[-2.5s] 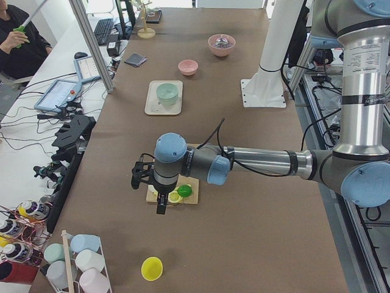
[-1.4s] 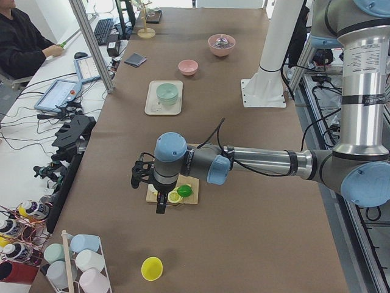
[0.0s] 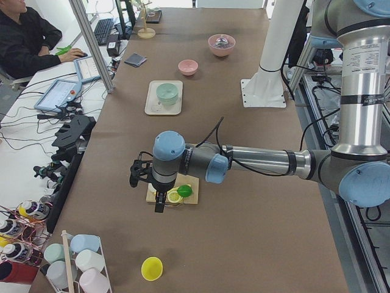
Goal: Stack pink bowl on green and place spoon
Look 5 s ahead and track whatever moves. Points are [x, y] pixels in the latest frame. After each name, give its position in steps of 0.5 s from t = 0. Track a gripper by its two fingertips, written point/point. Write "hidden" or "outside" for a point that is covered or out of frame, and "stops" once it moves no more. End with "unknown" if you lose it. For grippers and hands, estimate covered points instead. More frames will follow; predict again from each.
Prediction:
small pink bowl: [188, 67] [188, 67] [188, 67] [188, 67] [188, 67] [188, 67] [188, 67] [188, 67] [188, 67] [187, 66] [181, 61]
robot's left gripper: [159, 209]/[162, 187] [158, 208]/[162, 186] [158, 207]/[162, 185] [152, 195]/[158, 175] [144, 163]/[153, 146] [143, 145]/[153, 131] stops
robot's right gripper: [193, 7]/[194, 3] [193, 7]/[194, 3] [193, 7]/[194, 3] [192, 7]/[192, 2] [186, 6]/[187, 2] [184, 16]/[181, 13] [182, 35]/[179, 32] [186, 56]/[183, 52] [188, 68]/[185, 63] [185, 64]/[185, 64] [182, 60]/[182, 60]

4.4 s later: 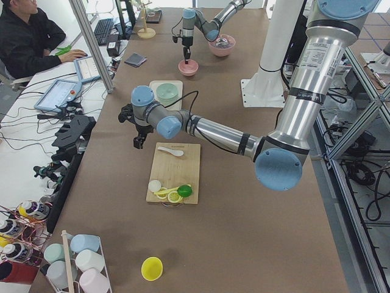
small pink bowl: [188, 67] [182, 62] [176, 57] [171, 53] [167, 49] [166, 49] [166, 49] [165, 49] [164, 50] [160, 57] hidden
white spoon: [171, 151] [171, 151] [171, 151] [171, 151] [171, 151] [171, 151] [171, 151] [171, 144] [168, 132] [159, 108] [153, 93]
robot's left gripper: [141, 147]/[151, 133] [141, 147]/[150, 133] [146, 142]/[155, 128] [154, 151]/[163, 138] [159, 156]/[167, 144] [163, 154]/[170, 144] [165, 155]/[170, 146] [167, 152]/[168, 150] [164, 135]/[165, 133] [154, 109]/[154, 106] [151, 94]/[150, 91]
robot's right gripper: [185, 65]/[185, 64] [183, 61]/[183, 61] [176, 55]/[176, 55] [170, 51]/[170, 50] [167, 49]/[167, 49] [167, 48]/[167, 48] [167, 48]/[167, 48] [167, 48]/[167, 48] [166, 48]/[166, 48] [161, 54]/[161, 54] [161, 71]/[162, 71]

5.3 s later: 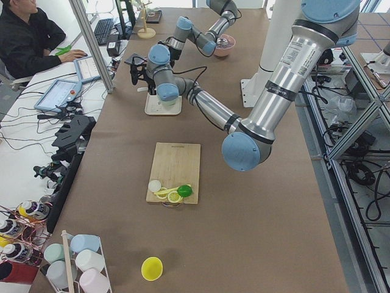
white spoon: [151, 89] [151, 89] [151, 88] [152, 83] [159, 85] [163, 87] [163, 92] hidden hidden hidden [163, 94]
robot's left gripper: [149, 91]/[149, 89] [149, 90]/[149, 87] [149, 90]/[149, 87] [149, 84]/[148, 81] [155, 83]/[155, 80] [162, 88]/[161, 86] [159, 94]/[157, 82] [151, 103]/[153, 90] [142, 131]/[147, 116] [140, 164]/[146, 148] [146, 198]/[151, 179]
robot's right gripper: [164, 78]/[164, 78] [168, 82]/[169, 82] [168, 83]/[170, 81] [163, 76]/[167, 72] [159, 63]/[164, 60] [157, 55]/[161, 53] [157, 49]/[160, 47] [165, 31]/[165, 27] [177, 14]/[174, 9] [184, 9]/[184, 4] [185, 7]/[185, 3]

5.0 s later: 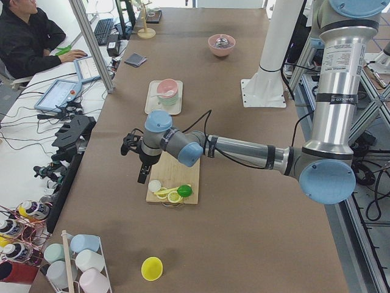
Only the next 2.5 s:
robot's left gripper: [146, 198]/[151, 179] [158, 213]/[160, 191] [158, 213]/[161, 191] [155, 209]/[157, 188] stops

